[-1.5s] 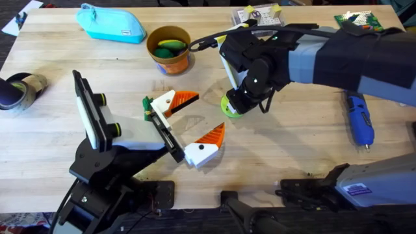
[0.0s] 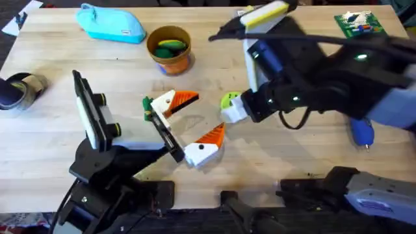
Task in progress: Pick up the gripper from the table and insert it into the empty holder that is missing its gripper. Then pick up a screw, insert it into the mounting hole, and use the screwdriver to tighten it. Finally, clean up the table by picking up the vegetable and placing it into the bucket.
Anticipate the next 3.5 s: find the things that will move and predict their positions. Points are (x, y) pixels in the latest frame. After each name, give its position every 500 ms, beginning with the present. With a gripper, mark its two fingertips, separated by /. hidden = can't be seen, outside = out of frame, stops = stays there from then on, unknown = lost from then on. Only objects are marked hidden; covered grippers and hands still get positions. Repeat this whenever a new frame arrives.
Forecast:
robot's left gripper: (201, 97)/(224, 124) (201, 97)/(224, 124) (201, 97)/(224, 124) (201, 97)/(224, 124) (201, 97)/(224, 124) (207, 103)/(228, 134) stops
robot's right gripper: (231, 111)/(258, 96) (235, 113)/(243, 108) (237, 115)/(242, 112) (241, 114)/(241, 114) (237, 93)/(237, 93) (218, 68)/(218, 68) (186, 87)/(186, 87) (177, 101)/(177, 101)

